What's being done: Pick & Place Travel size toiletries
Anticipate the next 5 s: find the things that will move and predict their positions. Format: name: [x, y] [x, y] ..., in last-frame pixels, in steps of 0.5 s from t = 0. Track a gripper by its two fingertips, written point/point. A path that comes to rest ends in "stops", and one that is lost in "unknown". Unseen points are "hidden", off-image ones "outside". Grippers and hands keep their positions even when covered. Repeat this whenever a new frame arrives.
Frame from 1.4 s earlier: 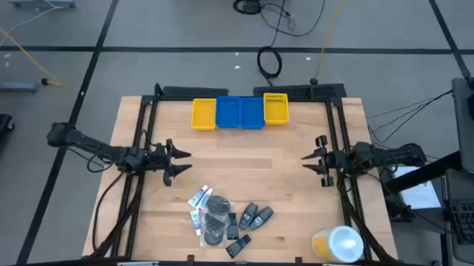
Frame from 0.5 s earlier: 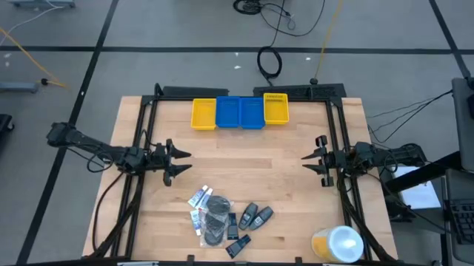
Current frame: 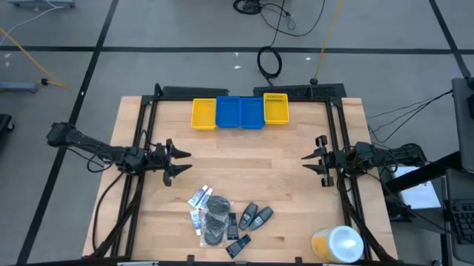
robot's left gripper: [193, 156]/[193, 167] [193, 157]/[193, 167] [192, 152]/[193, 162] [190, 145]/[192, 155] [189, 145]/[191, 153] [206, 153]/[206, 164] [232, 171]/[233, 183] [238, 172]/[238, 185] stops
robot's right gripper: [299, 168]/[299, 162] [299, 167]/[299, 162] [299, 168]/[299, 162] [302, 163]/[302, 158] [300, 162]/[299, 156] [288, 169]/[287, 164] [280, 193]/[277, 185] [276, 207]/[271, 195] [274, 213]/[268, 199] stops

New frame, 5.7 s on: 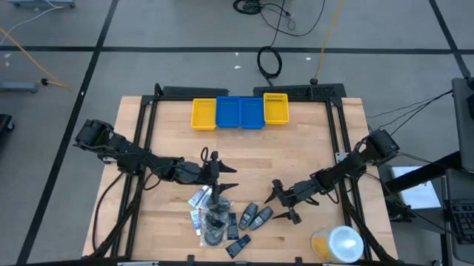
gray roll-on deodorant bottle: [261, 218] [261, 218] [261, 218] [261, 221] [261, 221] [263, 217] [261, 200] [258, 184] [256, 167] stops
robot's left gripper: [238, 172]/[239, 185] [238, 172]/[239, 185] [238, 172]/[238, 185] [238, 172]/[238, 185] [238, 172]/[238, 185] [238, 172]/[238, 184] [239, 169]/[240, 181] [238, 163]/[240, 176] [238, 163]/[239, 176] [238, 161]/[239, 172] [245, 161]/[246, 172]
robot's right gripper: [272, 219]/[265, 204] [269, 222]/[262, 207] [268, 221]/[262, 208] [269, 221]/[264, 213] [269, 221]/[264, 213] [270, 216]/[266, 207] [267, 190]/[266, 180] [263, 176]/[263, 166] [265, 171]/[265, 161] [264, 167]/[264, 158] [264, 165]/[264, 157]

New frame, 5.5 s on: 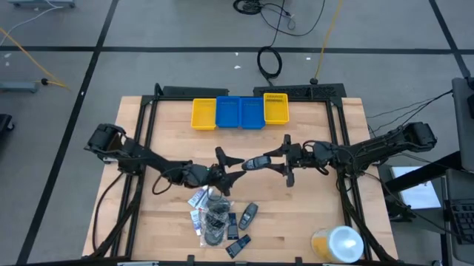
gray roll-on deodorant bottle: [256, 163] [266, 166] [271, 171] [277, 179] [278, 179] [278, 179] [281, 179] [282, 178] [282, 177] [283, 177] [272, 172]
robot's left gripper: [246, 161]/[246, 172] [268, 160]/[270, 171] [270, 160]/[272, 172] [271, 167]/[273, 179] [269, 172]/[272, 184] [273, 178]/[276, 189] [275, 177]/[278, 187] [273, 176]/[277, 186] [272, 175]/[276, 182] [274, 178]/[276, 185] [264, 170]/[266, 177]

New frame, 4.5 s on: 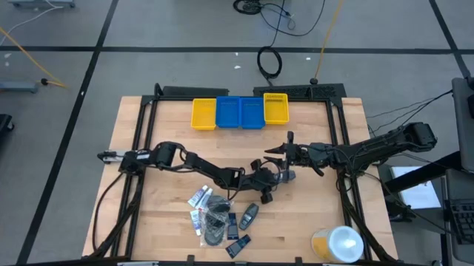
gray roll-on deodorant bottle: [283, 177] [272, 172] [256, 154] [240, 133] [231, 119] [228, 110] [227, 110] [226, 114] stops
robot's left gripper: [274, 178]/[276, 185] [264, 170]/[266, 177] [248, 153]/[251, 159] [234, 133]/[237, 139] [221, 118]/[226, 122] [222, 113]/[227, 116] [219, 112]/[228, 116] [222, 114]/[231, 119] [235, 133]/[241, 140] [241, 153]/[246, 161] [244, 160]/[248, 168]
robot's right gripper: [264, 157]/[264, 152] [264, 157]/[264, 152] [264, 156]/[264, 152] [264, 157]/[264, 152] [264, 156]/[264, 151] [264, 155]/[264, 151] [264, 156]/[264, 151] [264, 156]/[264, 151] [266, 175]/[265, 170] [265, 200]/[261, 191] [260, 214]/[253, 201]

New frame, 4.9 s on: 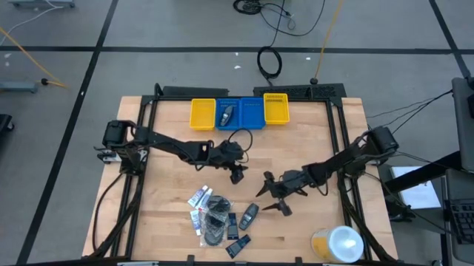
gray roll-on deodorant bottle: [249, 216] [249, 216] [249, 217] [249, 217] [249, 218] [249, 218] [249, 218] [249, 211] [250, 193] [253, 174] [256, 162]
robot's left gripper: [243, 159]/[247, 168] [244, 161]/[248, 170] [245, 161]/[249, 170] [245, 161]/[249, 170] [245, 161]/[249, 170] [245, 161]/[249, 170] [245, 161]/[249, 170] [247, 160]/[250, 170] [252, 158]/[255, 167] [251, 150]/[253, 160] [253, 148]/[255, 158]
robot's right gripper: [262, 211]/[256, 198] [257, 215]/[251, 200] [259, 218]/[251, 204] [259, 221]/[251, 207] [257, 222]/[248, 208] [253, 225]/[245, 212] [252, 223]/[247, 214] [251, 214]/[246, 204] [253, 194]/[250, 183] [254, 178]/[253, 167] [258, 166]/[259, 154]

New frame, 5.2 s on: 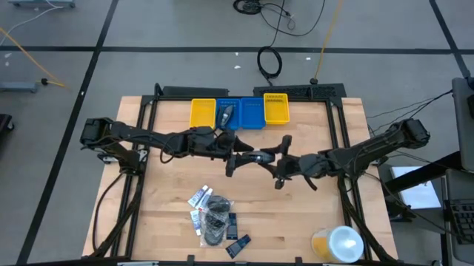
gray roll-on deodorant bottle: [258, 157] [257, 155] [258, 155] [258, 155] [257, 152] [248, 139] [239, 125] [232, 116] [230, 115] [227, 114] [226, 114]
robot's left gripper: [255, 150]/[256, 160] [255, 150]/[256, 160] [255, 152]/[256, 157] [255, 153]/[256, 157] [255, 149]/[256, 153] [253, 142]/[254, 146] [245, 122]/[247, 126] [226, 109]/[229, 112] [221, 108]/[224, 110] [225, 110]/[228, 113] [224, 110]/[231, 116]
robot's right gripper: [259, 162]/[261, 150] [258, 160]/[260, 148] [258, 159]/[260, 148] [257, 161]/[260, 146] [257, 162]/[260, 145] [259, 156]/[264, 139] [259, 165]/[264, 148] [261, 171]/[264, 154] stops

